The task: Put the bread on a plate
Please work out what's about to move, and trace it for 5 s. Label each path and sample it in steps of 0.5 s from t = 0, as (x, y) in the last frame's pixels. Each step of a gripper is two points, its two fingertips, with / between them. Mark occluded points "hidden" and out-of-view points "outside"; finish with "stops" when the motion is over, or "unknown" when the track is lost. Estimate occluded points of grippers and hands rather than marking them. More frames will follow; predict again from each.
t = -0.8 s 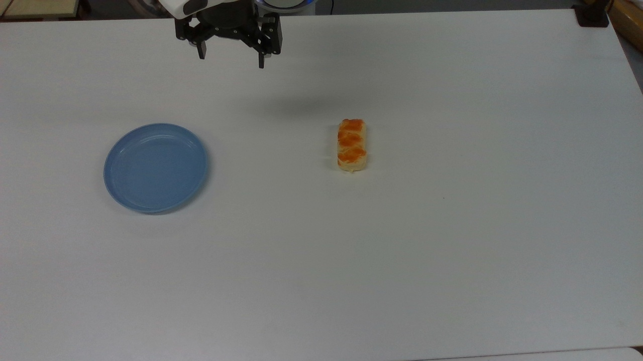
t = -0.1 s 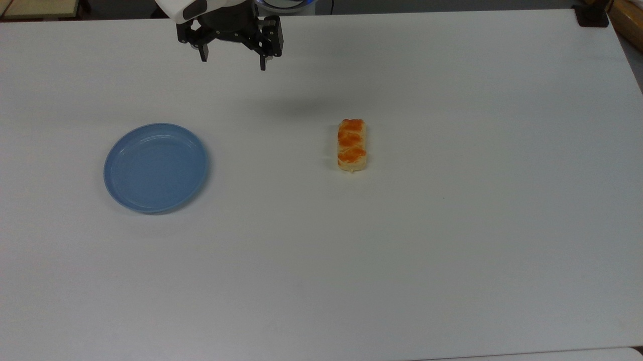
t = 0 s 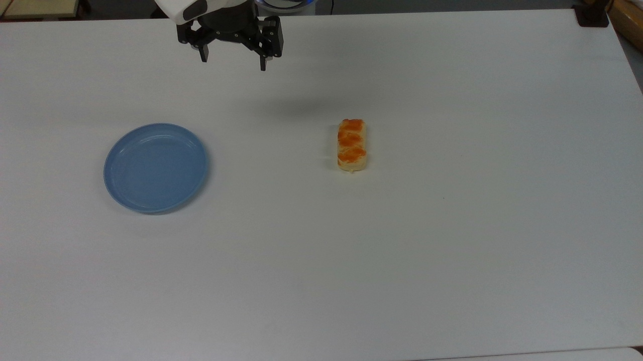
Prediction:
golden bread roll: (352, 145) (352, 145) (352, 145) (352, 145) (352, 145) (355, 144) (356, 139) (300, 121) (209, 118) (152, 149) (155, 166)
gripper: (210, 61)/(263, 70) (216, 63)/(269, 71) (275, 69)/(327, 73) (319, 114)/(366, 119) (334, 138)/(378, 143) (338, 147)/(370, 150) (356, 148)/(368, 149) (323, 103)/(338, 105) (202, 113)/(216, 117) (140, 150)/(154, 156) (138, 152)/(167, 166)

